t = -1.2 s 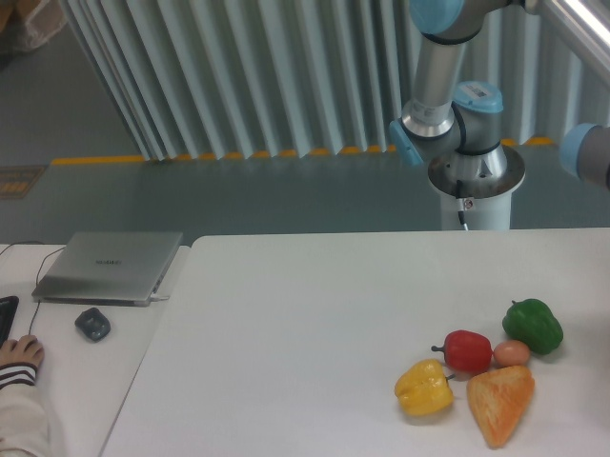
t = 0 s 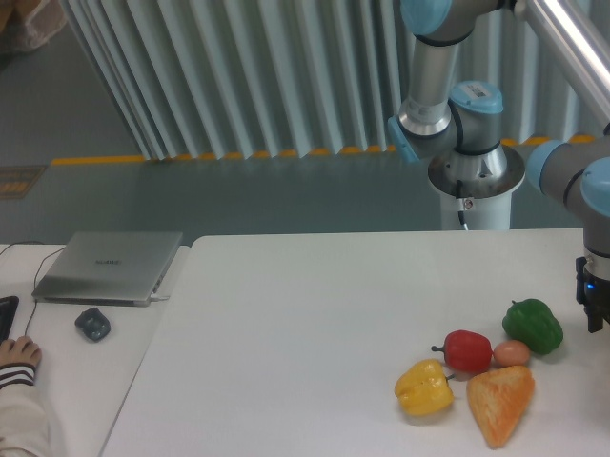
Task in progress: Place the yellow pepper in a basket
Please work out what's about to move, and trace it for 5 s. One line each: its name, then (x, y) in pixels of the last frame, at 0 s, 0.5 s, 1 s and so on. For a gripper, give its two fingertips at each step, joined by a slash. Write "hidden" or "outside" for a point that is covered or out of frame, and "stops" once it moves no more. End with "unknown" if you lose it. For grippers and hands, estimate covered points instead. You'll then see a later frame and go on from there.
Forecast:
yellow bell pepper: (424, 388) (424, 388) (424, 388) (424, 388) (424, 388) (424, 388) (424, 389) (425, 390) (425, 390) (422, 387) (430, 371)
gripper: outside/(601, 333) outside/(604, 333) (608, 383)/(560, 349) (548, 376)/(507, 344) (464, 379)/(421, 350) (441, 384)/(404, 355) (452, 390)/(416, 362) (452, 399)/(417, 369) (445, 403)/(411, 372) (437, 396)/(421, 382) (445, 381)/(426, 368)

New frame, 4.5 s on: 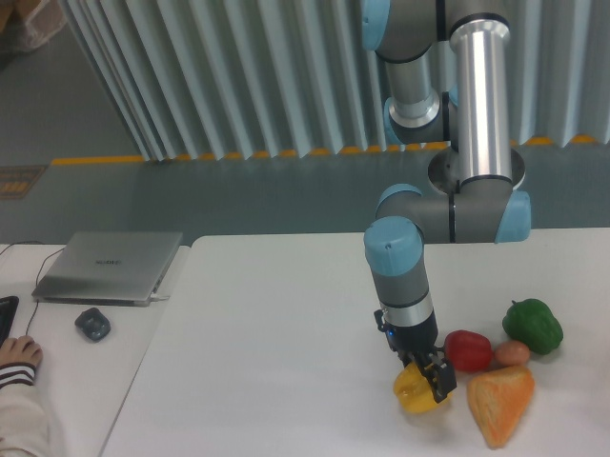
yellow bell pepper: (422, 387) (430, 371) (458, 352) (509, 338) (582, 327) hidden hidden hidden hidden hidden hidden
gripper: (437, 396)/(421, 382) (445, 381)/(426, 368) (464, 364)/(447, 349) (526, 349)/(509, 332) (596, 343)/(577, 325) outside outside outside outside outside outside

